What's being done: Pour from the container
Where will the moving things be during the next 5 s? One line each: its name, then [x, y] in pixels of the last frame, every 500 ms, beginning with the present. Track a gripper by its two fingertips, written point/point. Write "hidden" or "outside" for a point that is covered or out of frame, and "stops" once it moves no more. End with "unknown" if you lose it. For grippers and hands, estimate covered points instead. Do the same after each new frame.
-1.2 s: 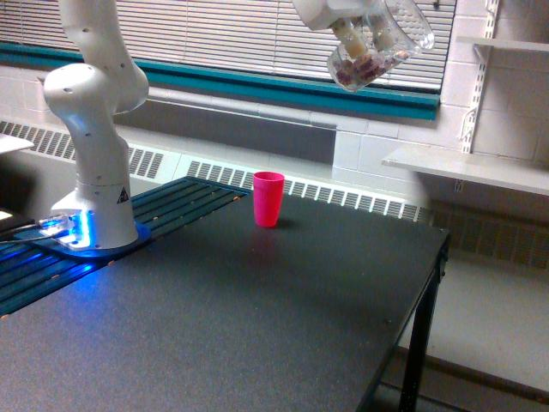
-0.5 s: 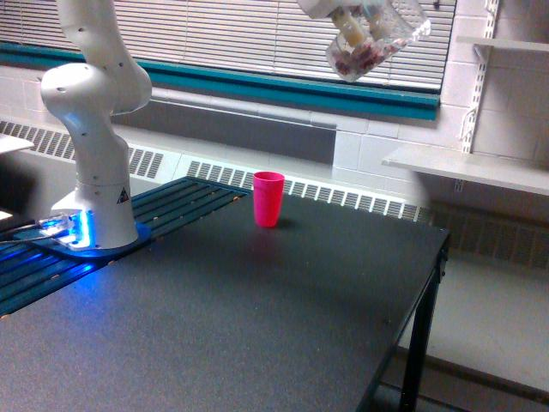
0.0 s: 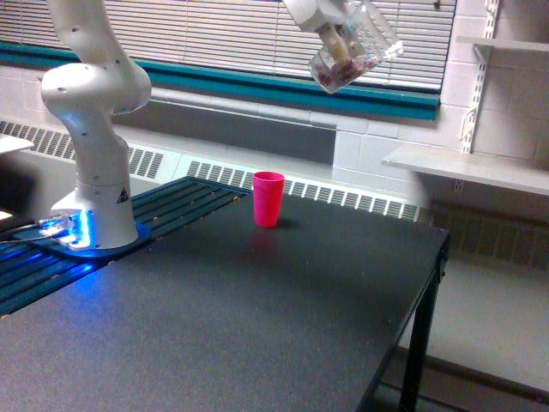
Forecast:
clear plastic container: [355, 48] [347, 75] [338, 98] [326, 107] [304, 118] [289, 121] [277, 123] [267, 125] [261, 130] [256, 139] [254, 146]
gripper: [350, 61]/[352, 61] [343, 82]/[344, 82] [336, 108]/[336, 107] [324, 116]/[323, 116] [303, 125]/[302, 125] [287, 129]/[286, 129] [274, 131]/[273, 131] [267, 130]/[265, 130] [261, 134]/[259, 134] [255, 145]/[253, 144] [255, 156]/[253, 156]

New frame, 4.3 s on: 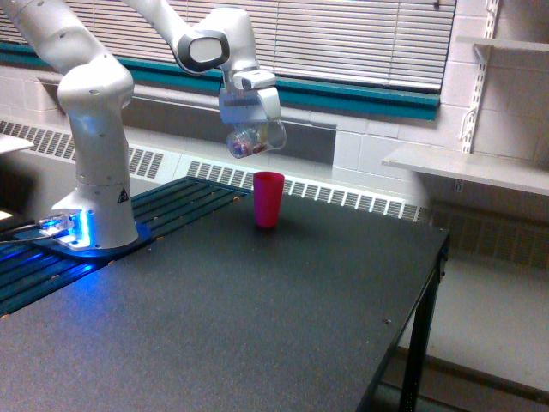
clear plastic container: [256, 136] [255, 143] [254, 150] [252, 156] [251, 157] [249, 157] [251, 157] [255, 156] stops
gripper: [257, 140]/[255, 140] [255, 151]/[253, 151] [254, 160]/[251, 159] [252, 161]/[249, 161] [251, 161]/[249, 161] [249, 162]/[246, 162] [250, 162]/[248, 162] [254, 162]/[251, 162] stops

